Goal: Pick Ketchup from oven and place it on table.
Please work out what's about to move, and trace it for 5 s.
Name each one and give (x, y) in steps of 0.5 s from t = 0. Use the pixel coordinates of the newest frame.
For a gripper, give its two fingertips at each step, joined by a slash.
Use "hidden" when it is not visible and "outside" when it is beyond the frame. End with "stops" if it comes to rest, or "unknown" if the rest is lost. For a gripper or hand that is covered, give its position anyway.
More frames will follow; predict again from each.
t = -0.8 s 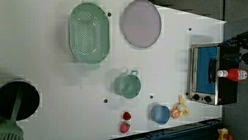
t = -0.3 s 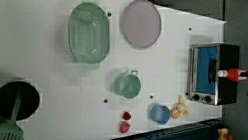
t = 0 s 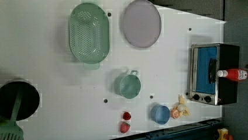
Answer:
red ketchup bottle: (234, 75) (234, 75) (234, 75) (234, 75) (234, 75) (239, 74) (245, 72) (228, 64) (178, 61) (166, 69) (159, 73)
black robot gripper: (245, 66)/(247, 82) outside outside (246, 66)/(245, 82) (240, 67)/(239, 83) outside outside outside (173, 55)/(186, 65) (162, 63)/(172, 73) (159, 62)/(167, 74)

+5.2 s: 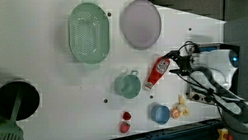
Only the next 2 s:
black robot gripper: (162, 58)/(170, 71) (233, 47)/(239, 68) (228, 53)/(237, 72) (228, 55)/(238, 74) (234, 53)/(243, 73)

